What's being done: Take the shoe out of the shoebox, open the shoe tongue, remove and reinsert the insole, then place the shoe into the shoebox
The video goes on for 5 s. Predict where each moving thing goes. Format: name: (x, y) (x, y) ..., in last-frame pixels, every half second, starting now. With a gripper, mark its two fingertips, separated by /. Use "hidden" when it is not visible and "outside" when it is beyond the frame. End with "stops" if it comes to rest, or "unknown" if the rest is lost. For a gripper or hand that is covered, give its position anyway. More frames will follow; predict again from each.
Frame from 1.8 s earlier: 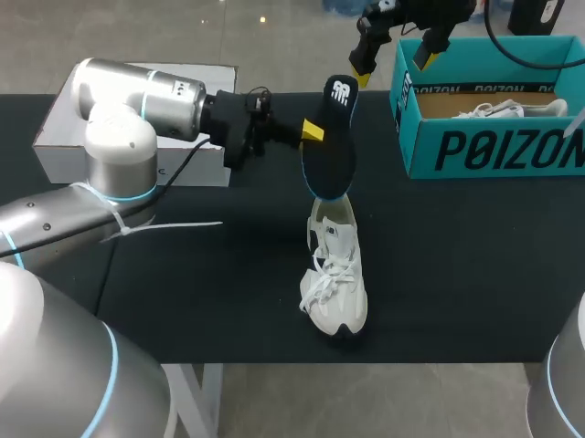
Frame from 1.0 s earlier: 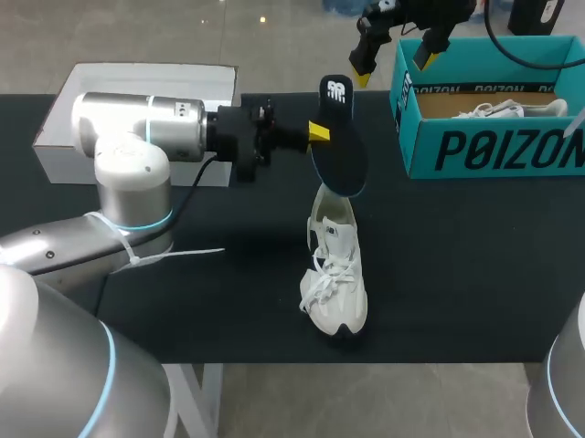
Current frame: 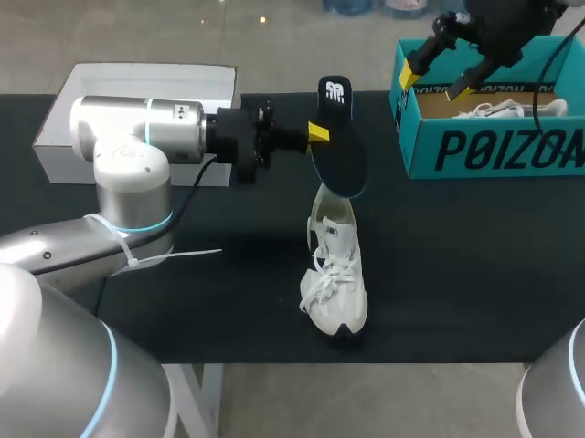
black insole: (338, 139) (338, 139) (338, 139) (338, 139) (338, 139) (339, 137) (341, 133) (344, 129) (354, 125) stops
robot's left gripper: (328, 139)/(327, 141) (328, 139)/(327, 141) (328, 139)/(327, 141) (328, 139)/(327, 141) (328, 139)/(327, 141) (328, 139)/(327, 141) (328, 139)/(327, 141) (332, 140)/(329, 150) (302, 127)/(289, 173) (295, 132)/(283, 179) (295, 132)/(283, 179)
robot's right gripper: (401, 88)/(444, 96) (399, 89)/(423, 112) (393, 95)/(404, 118) (371, 109)/(382, 132) (346, 117)/(357, 139) (344, 123)/(350, 136) (345, 129)/(345, 131) (350, 123)/(350, 124) (362, 121)/(362, 122) stops

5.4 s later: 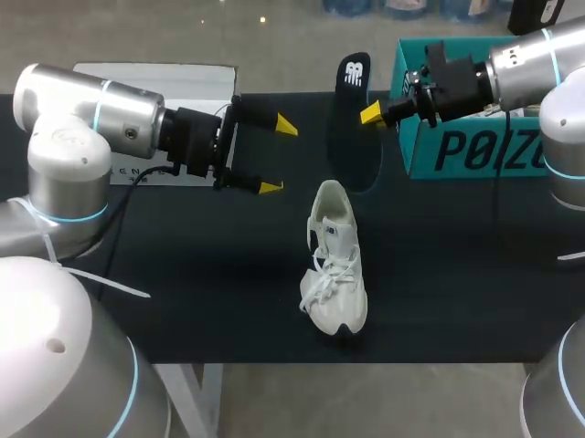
black insole: (354, 125) (354, 125) (354, 125) (354, 125) (355, 125) (354, 129) (344, 152) (340, 161) (341, 176) (339, 194) (338, 199)
robot's left gripper: (295, 135)/(283, 182) (278, 144)/(256, 192) (246, 172)/(223, 217) (239, 170)/(213, 213) stops
robot's right gripper: (362, 121)/(362, 122) (362, 121)/(362, 122) (362, 121)/(362, 122) (362, 121)/(362, 122) (364, 120)/(364, 120) (363, 125)/(363, 126) (351, 155)/(351, 156) (346, 162)/(346, 162) (347, 181)/(348, 181) (345, 205)/(346, 206) (339, 201)/(345, 204)

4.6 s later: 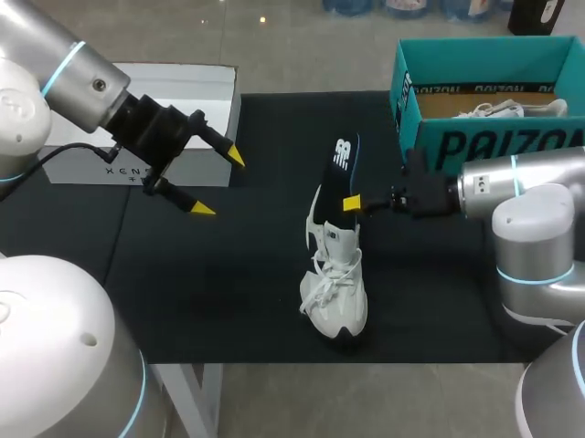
black insole: (339, 198) (337, 199) (337, 203) (337, 207) (336, 208) (334, 207) (334, 210) (334, 214) (334, 218) (334, 219) (334, 230)
robot's right gripper: (344, 208)/(344, 208) (338, 198)/(346, 201) (338, 187)/(342, 189) (340, 196)/(341, 196) (340, 215)/(340, 215) (336, 204)/(337, 204) (332, 206)/(333, 207) (337, 219)/(339, 220) (330, 197)/(343, 202) (337, 201)/(338, 201) (336, 214)/(337, 215)

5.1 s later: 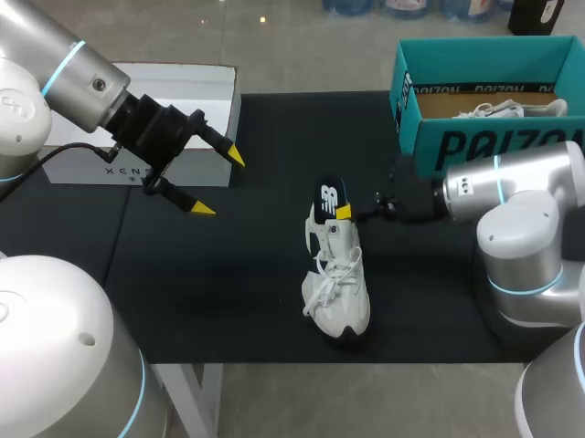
black insole: (334, 233) (334, 235) (334, 236) (334, 242) (335, 249) (335, 249) (335, 249) (335, 249) (335, 249) (335, 249) (335, 254)
robot's right gripper: (336, 218)/(337, 218) (331, 213)/(338, 216) (332, 203)/(334, 204) (334, 214)/(335, 214) (336, 226)/(337, 227) (326, 211)/(340, 216) (335, 191)/(358, 198) (329, 179)/(360, 187) (330, 179)/(364, 187) (335, 196)/(340, 196) (333, 213)/(333, 213)

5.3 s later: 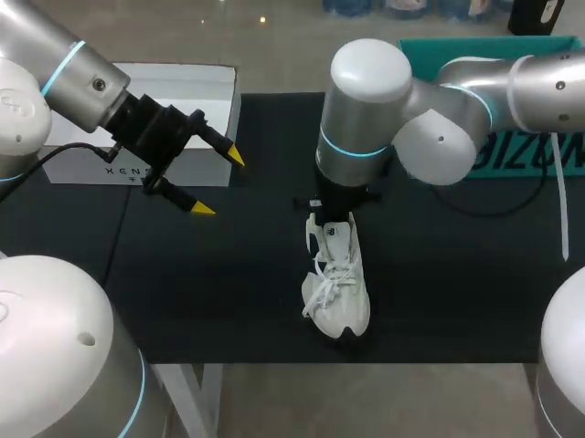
robot's right gripper: (329, 231)/(329, 231) (328, 228)/(328, 228) (339, 220)/(339, 220) (331, 238)/(331, 238) (333, 226)/(333, 226) (345, 224)/(345, 224) (336, 243)/(336, 243) (338, 228)/(338, 228) (340, 223)/(340, 223) (323, 238)/(338, 236) (309, 224)/(352, 217)

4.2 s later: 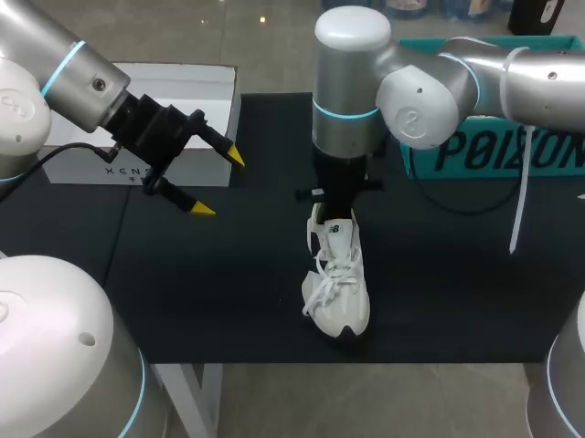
robot's right gripper: (336, 232)/(336, 232) (317, 236)/(345, 232) (312, 213)/(356, 206) (326, 220)/(365, 212) (345, 238)/(350, 236) (342, 233)/(342, 233) (345, 202)/(345, 202) (334, 206)/(355, 189) (326, 207)/(352, 178) (347, 212)/(352, 178) (347, 207)/(347, 170)

